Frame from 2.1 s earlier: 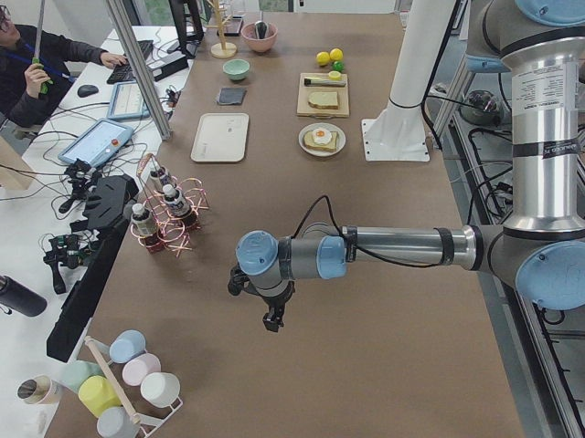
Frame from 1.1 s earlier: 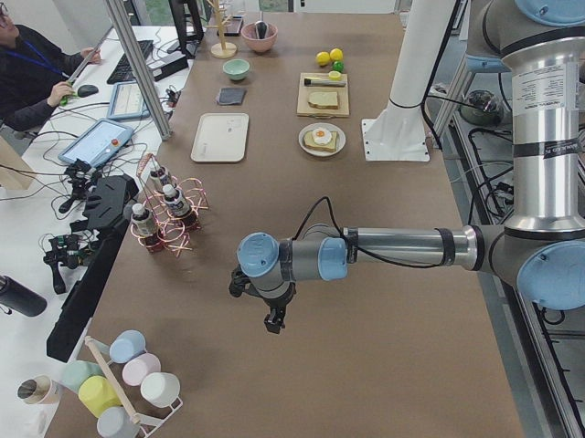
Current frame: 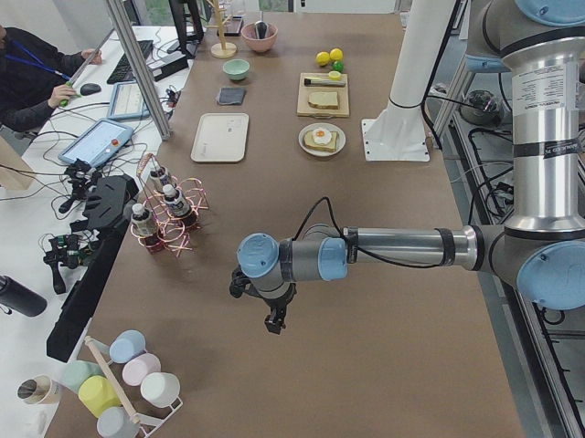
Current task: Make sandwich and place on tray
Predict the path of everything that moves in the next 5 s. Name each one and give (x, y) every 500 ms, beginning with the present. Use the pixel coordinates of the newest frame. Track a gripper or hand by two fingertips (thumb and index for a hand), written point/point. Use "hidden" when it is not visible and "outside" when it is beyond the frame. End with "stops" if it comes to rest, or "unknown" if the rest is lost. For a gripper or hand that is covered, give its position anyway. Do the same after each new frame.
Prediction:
robot's left gripper: (282, 325)/(293, 294) (273, 315)/(285, 285) (250, 278)/(266, 250) (229, 233)/(248, 209) (243, 211)/(256, 187) (271, 179)/(278, 156) (284, 167)/(291, 145) (285, 161)/(291, 140) stops
robot's right gripper: (305, 6)/outside (303, 4)/outside (299, 2)/outside (293, 5)/outside (289, 25)/(286, 19) (294, 46)/(294, 41) (310, 72)/(311, 66) (323, 86)/(323, 81) (329, 91)/(329, 87) (331, 93)/(331, 89) (332, 95)/(332, 91)

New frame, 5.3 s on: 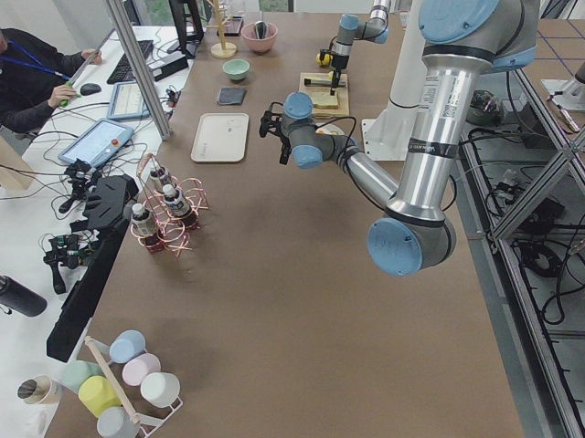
plain bread slice: (324, 99) (320, 94) (317, 89) (318, 99) (321, 112) (323, 122) (322, 126) (322, 130) (322, 133) stops
robot's right gripper: (333, 95)/(333, 92) (333, 94)/(333, 93) (328, 85)/(328, 85) (324, 89)/(324, 89) (328, 107)/(328, 106) (335, 120)/(335, 120) (335, 124)/(335, 124) (334, 126)/(334, 125) (332, 127)/(332, 126) (328, 124)/(327, 120) (304, 95)/(306, 90)

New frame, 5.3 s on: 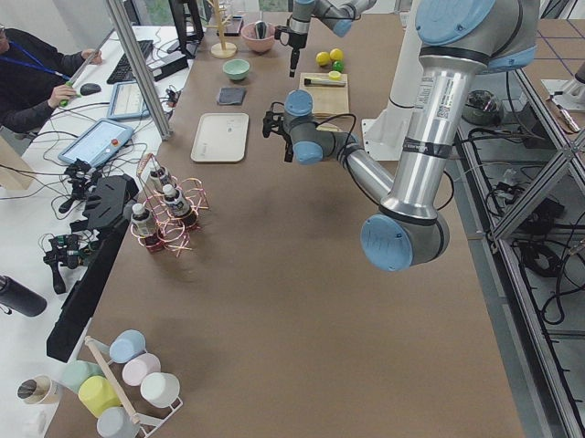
plain bread slice: (321, 135) (321, 135) (321, 135) (321, 135) (321, 135) (321, 135) (320, 134) (316, 129) (290, 120) (259, 113) (230, 114)
round white plate: (322, 140) (322, 140) (322, 140) (322, 140) (322, 140) (322, 140) (321, 138) (317, 134) (291, 124) (261, 117) (232, 119)
robot's left gripper: (289, 158)/(293, 137) (300, 149)/(303, 129) (313, 149)/(315, 130) (316, 158)/(317, 143) (319, 159)/(320, 150) (320, 161)/(321, 154) (320, 156)/(320, 155) (316, 151)/(317, 150) (298, 141)/(299, 140) (263, 135)/(263, 134) (230, 134)/(230, 133)
robot's right gripper: (292, 76)/(293, 68) (284, 35)/(281, 27) (292, 4)/outside outside stops

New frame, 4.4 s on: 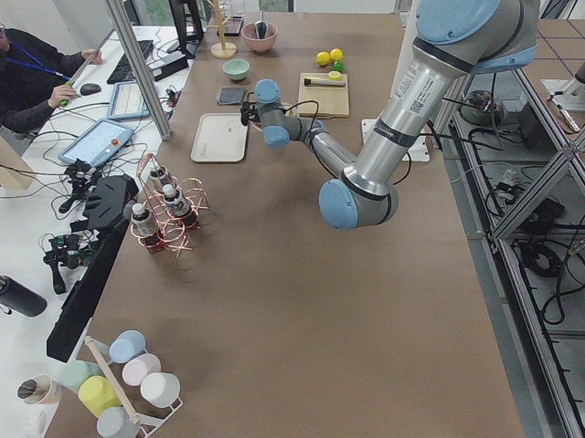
plain bread slice: (267, 112) (238, 114) (214, 116) (211, 119) (213, 122) (214, 126) stops
round white plate: (269, 117) (240, 118) (216, 120) (213, 123) (214, 127) (216, 130) stops
robot's left gripper: (274, 136)/(274, 135) (238, 133)/(238, 132) (216, 137)/(216, 136) (212, 139)/(213, 139) (212, 142)/(214, 130) (221, 144)/(224, 125) (251, 147)/(254, 127) (263, 176)/(269, 154) (254, 221)/(265, 197) (245, 278)/(262, 250) (265, 340)/(276, 305)

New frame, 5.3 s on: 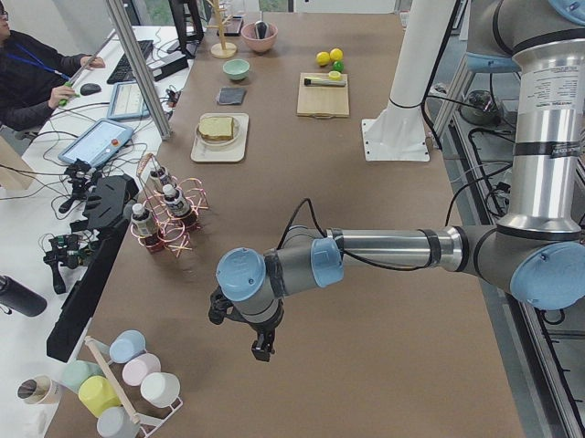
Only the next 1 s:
hand on the right: (90, 61)/(104, 67) (101, 62)/(113, 58) (108, 58)/(119, 51)

